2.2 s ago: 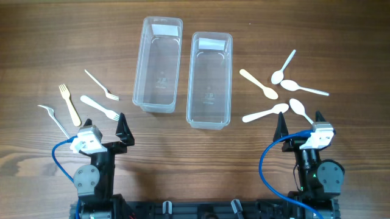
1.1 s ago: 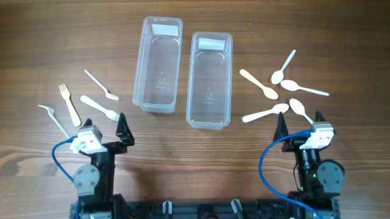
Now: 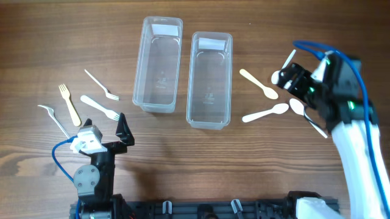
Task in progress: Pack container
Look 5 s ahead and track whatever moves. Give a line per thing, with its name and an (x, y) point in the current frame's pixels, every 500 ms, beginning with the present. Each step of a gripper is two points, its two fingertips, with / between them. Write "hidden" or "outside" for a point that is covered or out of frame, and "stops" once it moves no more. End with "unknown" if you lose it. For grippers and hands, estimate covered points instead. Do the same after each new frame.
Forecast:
white thick-handled plastic spoon: (266, 113) (266, 113) (266, 113) (266, 114) (269, 112) (237, 93) (209, 92) (206, 99) stops
robot's right gripper: (279, 72)/(304, 88) (263, 81)/(282, 101) (264, 102)/(275, 118) (265, 111)/(270, 118) (271, 119)/(272, 120) (232, 79)/(233, 79) (200, 86)/(222, 85) (245, 76)/(275, 65) (262, 84)/(285, 68) (250, 95)/(268, 81) (247, 93)/(264, 80)

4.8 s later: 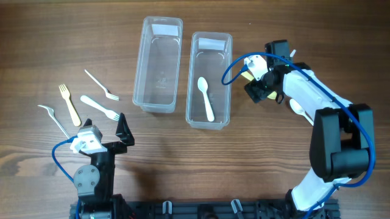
white thick-handled plastic spoon: (206, 99) (206, 99) (206, 99) (206, 99) (196, 100) stops
cream plastic spoon: (260, 85) (257, 88) (237, 80) (216, 72) (220, 97) stops
robot's right gripper: (249, 92)/(266, 78) (255, 87)/(256, 86) (265, 71)/(267, 70) (214, 71)/(216, 71) (205, 75)/(221, 74) (299, 103)/(331, 100) (309, 108)/(338, 106) (300, 112)/(326, 111) (292, 117)/(313, 116) (297, 112)/(321, 112) (301, 111)/(306, 111)

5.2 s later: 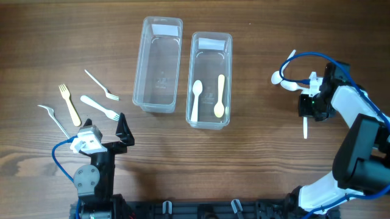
white plastic spoon: (305, 113) (297, 115) (266, 106) (235, 97) (210, 90) stops
white plastic spoon: (303, 88) (303, 88) (303, 88) (303, 88) (303, 88) (303, 88) (303, 88) (301, 92) (297, 100) (295, 109) (294, 113)
robot's right gripper: (304, 111)/(304, 111) (297, 114)/(297, 114) (257, 80)/(257, 80) (205, 85)/(215, 85) (243, 79)/(259, 81) (309, 66)/(333, 85) (299, 59)/(316, 82) (280, 66)/(296, 86) (270, 80)/(291, 94) (265, 96)/(288, 104) (270, 96)/(296, 102)

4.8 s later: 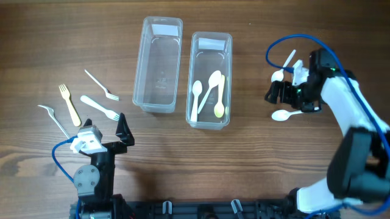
white plastic spoon: (294, 113) (294, 113) (294, 113) (294, 113) (292, 107) (290, 106) (290, 106) (292, 107) (287, 110) (281, 110) (259, 92)
robot's right gripper: (266, 97)/(291, 104) (274, 106)/(300, 117) (282, 103)/(298, 126) (297, 97)/(305, 124) (290, 77)/(304, 98) (284, 84)/(299, 104) (285, 100)/(302, 121) (288, 106)/(305, 123) (280, 111)/(283, 115) (280, 119)/(281, 119) (253, 90)/(254, 90)

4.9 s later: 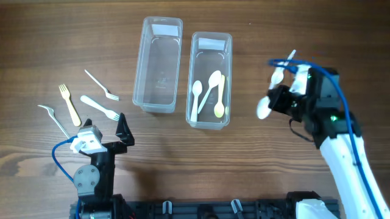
white plastic spoon: (271, 92) (210, 89) (205, 105) stops
white plastic spoon: (283, 68) (283, 68) (283, 68) hidden hidden hidden hidden (270, 77) (270, 78) (270, 79) (252, 81)
robot's right gripper: (268, 93)/(269, 93) (210, 89)/(214, 88) (212, 79)/(225, 80) (249, 58)/(267, 63) (265, 65)/(281, 71) (259, 74)/(275, 79) (265, 86)/(283, 90) (268, 61)/(294, 61) (262, 74)/(286, 68) (269, 78)/(269, 78) (268, 52)/(268, 52)

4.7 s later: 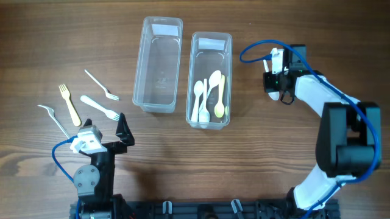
white plastic spoon: (270, 79) (240, 81) (214, 87) (208, 101) stops
robot's left gripper: (91, 119)/(122, 114) (91, 119)/(121, 114) (91, 119)/(122, 114) (91, 119)/(121, 114) (91, 119)/(121, 114) (91, 119)/(121, 114) (89, 114)/(121, 112) (54, 84)/(93, 73) (50, 109)/(73, 82) (52, 133)/(65, 109) (43, 123)/(57, 102)
robot's right gripper: (269, 79)/(270, 79) (235, 61)/(235, 61) (208, 83)/(222, 82) (265, 63)/(300, 67) (286, 68)/(324, 72) stops

